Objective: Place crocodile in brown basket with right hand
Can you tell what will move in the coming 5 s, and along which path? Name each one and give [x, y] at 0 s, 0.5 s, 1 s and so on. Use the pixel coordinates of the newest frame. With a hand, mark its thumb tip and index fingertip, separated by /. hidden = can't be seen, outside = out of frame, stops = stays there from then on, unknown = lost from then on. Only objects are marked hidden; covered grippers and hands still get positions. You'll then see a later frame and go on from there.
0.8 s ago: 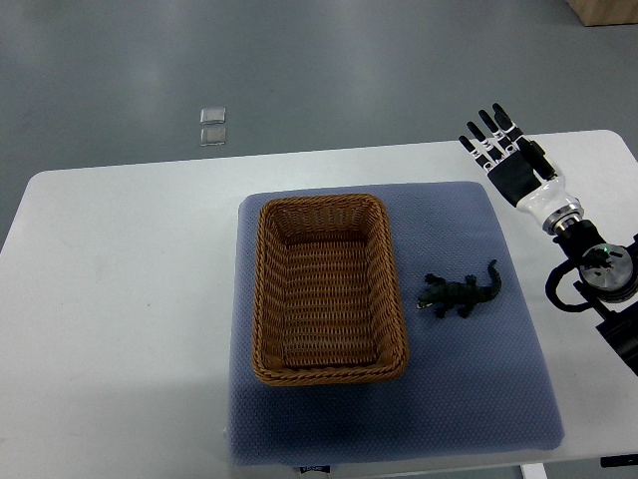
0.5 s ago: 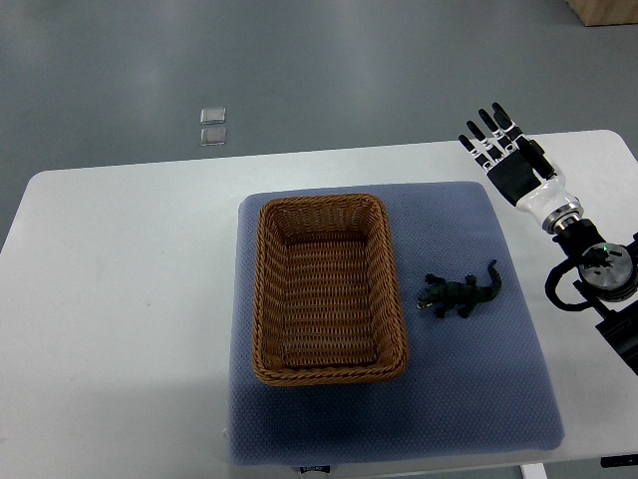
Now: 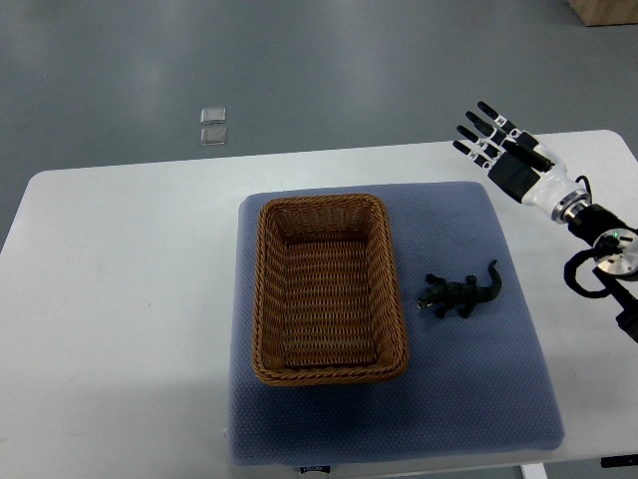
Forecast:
dark green toy crocodile: [460, 292] [460, 292] [460, 292] [460, 292] [460, 292] [460, 292] [460, 292] [460, 290] [460, 286] [467, 271] [474, 254]
five-fingered robot hand: [503, 144]/[480, 104] [480, 157]/[452, 102] [483, 205]/[438, 147] [499, 261]/[446, 206] [498, 293]/[447, 239] [485, 314]/[437, 259] [475, 325]/[427, 278] [473, 317]/[431, 281] [473, 308]/[438, 279] [473, 291]/[446, 267] [480, 270]/[457, 249]

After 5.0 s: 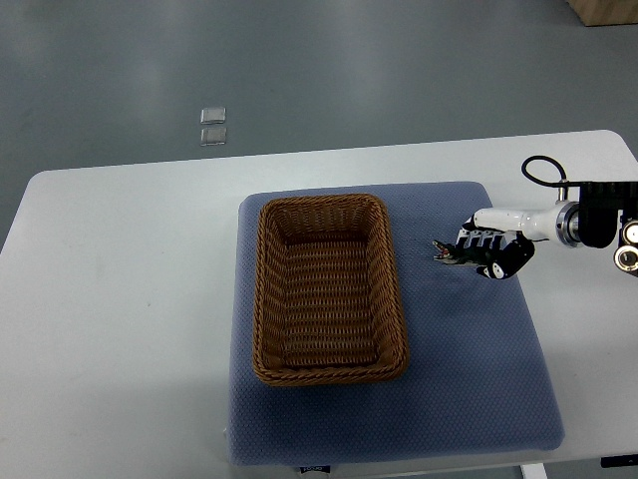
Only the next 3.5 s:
dark green toy crocodile: [474, 254] [474, 232] [417, 225] [360, 217] [325, 231] [328, 263] [335, 286] [339, 292]
five-fingered robot hand: [480, 270]/[457, 249] [479, 248]/[457, 227] [426, 241]/[400, 220] [374, 234]/[343, 212] [339, 249]/[306, 226] [345, 277]/[305, 241] [340, 270]/[301, 216] [343, 196]/[327, 134]

